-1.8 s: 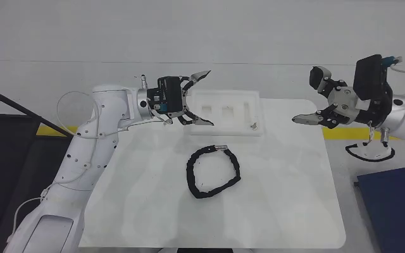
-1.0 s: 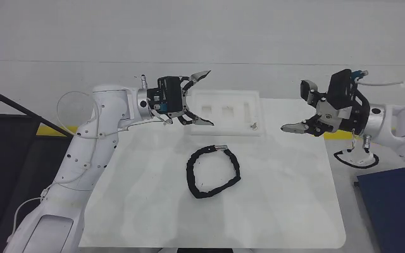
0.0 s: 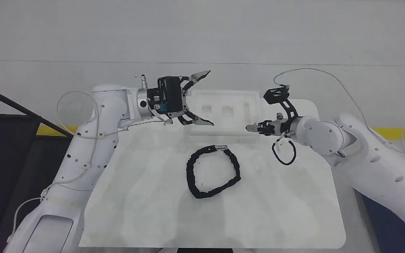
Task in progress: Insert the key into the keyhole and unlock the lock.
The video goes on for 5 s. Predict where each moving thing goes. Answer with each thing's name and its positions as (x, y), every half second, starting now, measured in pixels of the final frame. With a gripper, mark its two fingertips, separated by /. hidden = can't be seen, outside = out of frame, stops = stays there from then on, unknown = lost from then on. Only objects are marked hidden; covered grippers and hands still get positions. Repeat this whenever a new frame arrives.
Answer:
small silver key: (254, 126) hidden hidden hidden hidden (252, 127) (251, 125) (253, 118) (254, 116) (259, 116) (263, 115)
right gripper: (246, 128)/(259, 127) (243, 126)/(255, 126) (240, 124)/(251, 125) (244, 123)/(254, 125) (247, 124)/(254, 126) (250, 126)/(253, 127) (251, 124)/(253, 126) (254, 117)/(255, 119) (257, 115)/(258, 117) (264, 116)/(266, 117) (268, 115)/(270, 116)

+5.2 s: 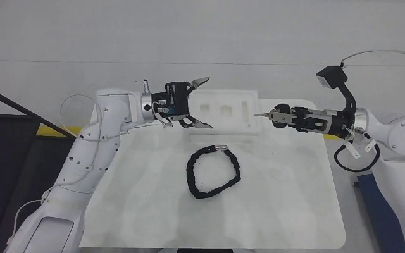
black chain lock: (213, 171) (213, 171) (213, 171) (213, 171) (213, 171) (213, 171) (213, 171) (213, 171) (215, 170) (218, 168) (227, 168)
left gripper: (210, 77)/(213, 128) (215, 111)/(214, 152) (220, 130)/(217, 166) (225, 135)/(221, 169) (227, 137)/(223, 167) (226, 138)/(223, 160) (225, 140)/(223, 157) (224, 144)/(223, 153) (226, 145)/(225, 151) (235, 140)/(234, 146) (244, 143)/(242, 150)

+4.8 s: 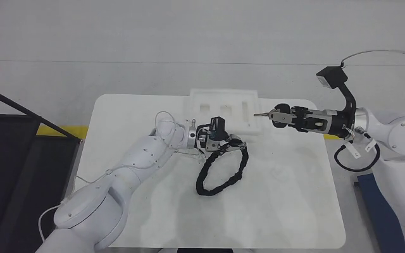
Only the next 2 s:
small silver key: (263, 114) (263, 114) (279, 116) (283, 118) (292, 113)
black chain lock: (222, 168) (233, 167) (238, 157) (251, 143) (265, 139)
left gripper: (242, 141)/(240, 147) (246, 146)/(245, 154) (247, 139)/(246, 148) (260, 127)/(259, 136) (271, 119)/(271, 129)
right gripper: (268, 114)/(270, 115) (268, 114)/(270, 115) (285, 116)/(287, 116) (290, 118)/(292, 118) (298, 112)/(300, 112)

